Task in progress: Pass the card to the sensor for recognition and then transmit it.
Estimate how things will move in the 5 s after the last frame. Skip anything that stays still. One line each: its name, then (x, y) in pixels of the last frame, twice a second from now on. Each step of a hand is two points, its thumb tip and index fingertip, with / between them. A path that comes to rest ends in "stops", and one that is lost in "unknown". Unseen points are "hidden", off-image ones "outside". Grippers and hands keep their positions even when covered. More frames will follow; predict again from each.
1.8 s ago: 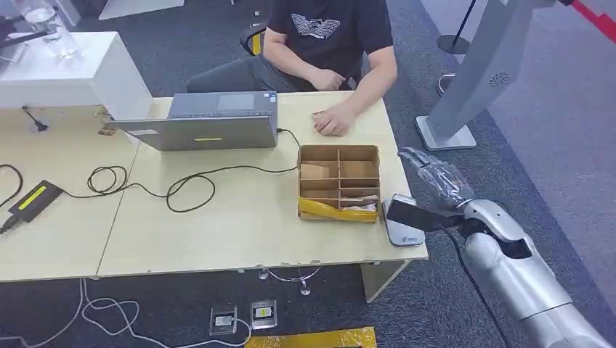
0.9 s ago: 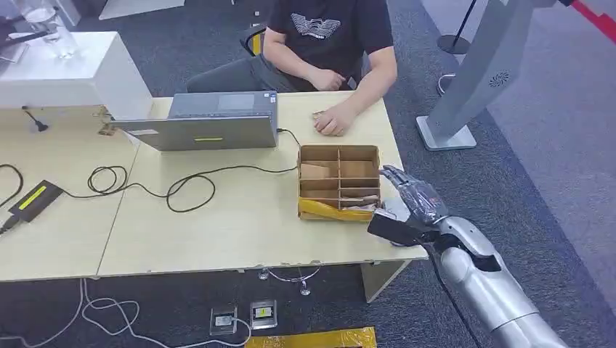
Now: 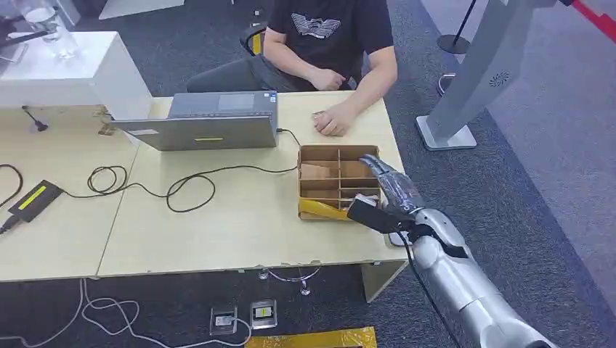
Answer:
five-fingered robot hand: (376, 190)/(360, 159) (375, 190)/(360, 160) (363, 199)/(359, 164) (364, 200)/(362, 164) (364, 200)/(364, 163) (363, 199)/(365, 162) (359, 199)/(365, 166) (352, 198)/(364, 172) (345, 198)/(363, 178) (375, 163)/(378, 139) (406, 127)/(393, 101)

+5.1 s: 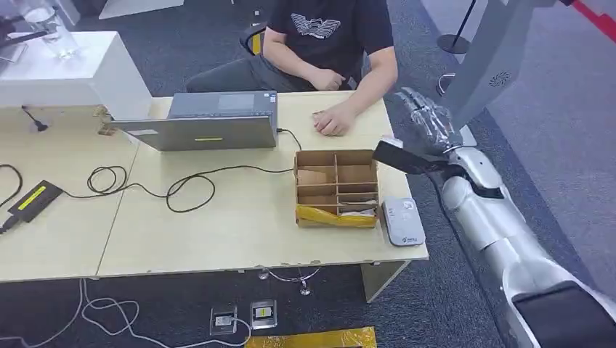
five-fingered robot hand: (412, 120)/(396, 93) (426, 103)/(411, 74) (429, 122)/(414, 94) (426, 158)/(412, 133) (424, 182)/(409, 156) (410, 199)/(398, 167) (377, 205)/(376, 162) (367, 204)/(370, 165) (364, 205)/(367, 169) stops

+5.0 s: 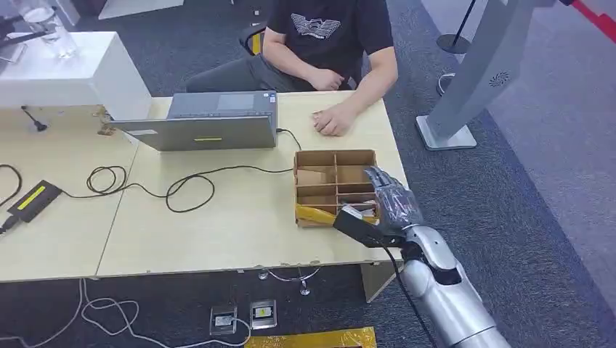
small thin card: (357, 203) (357, 203) (357, 203) (357, 203) (359, 197) (359, 196) (361, 179) (363, 159) (366, 133) (372, 101) (377, 77)
five-fingered robot hand: (361, 205)/(364, 170) (357, 205)/(360, 167) (356, 205)/(359, 166) (359, 204)/(362, 168) (363, 198)/(361, 185) (365, 196)/(359, 190) (369, 177)/(361, 172) (373, 152)/(364, 149) (379, 125)/(368, 123) (386, 93)/(373, 91) (391, 68)/(377, 67)
human hand on the right: (313, 116)/(316, 129) (313, 117)/(316, 129) (314, 117)/(316, 129) (313, 116)/(316, 129) (313, 116)/(316, 129) (314, 117)/(316, 129) (314, 117)/(316, 128) (314, 117)/(316, 127) (321, 109)/(321, 116) (337, 91)/(330, 92) (352, 78)/(340, 74)

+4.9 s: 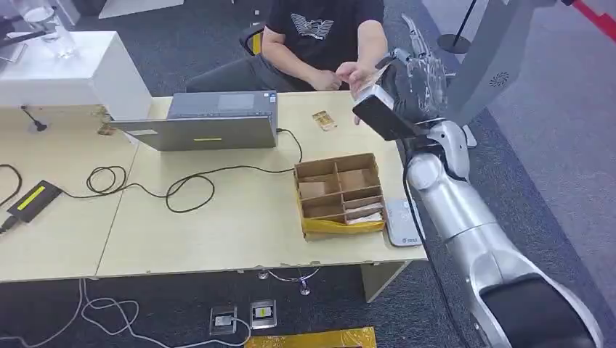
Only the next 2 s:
small thin card: (376, 76) (379, 80) (373, 85) (344, 110) (331, 124)
five-fingered robot hand: (391, 67)/(377, 65) (392, 72)/(377, 74) (391, 85)/(380, 76) (396, 92)/(390, 63) (460, 89)/(462, 57)
human hand on the left: (343, 79)/(337, 87) (344, 79)/(337, 87) (343, 79)/(336, 87) (287, 69)/(281, 77) (256, 77)/(249, 86)
human hand on the right: (350, 77)/(338, 73) (357, 84)/(347, 78) (364, 90)/(354, 87) (343, 110)/(337, 107) (334, 121)/(328, 119)

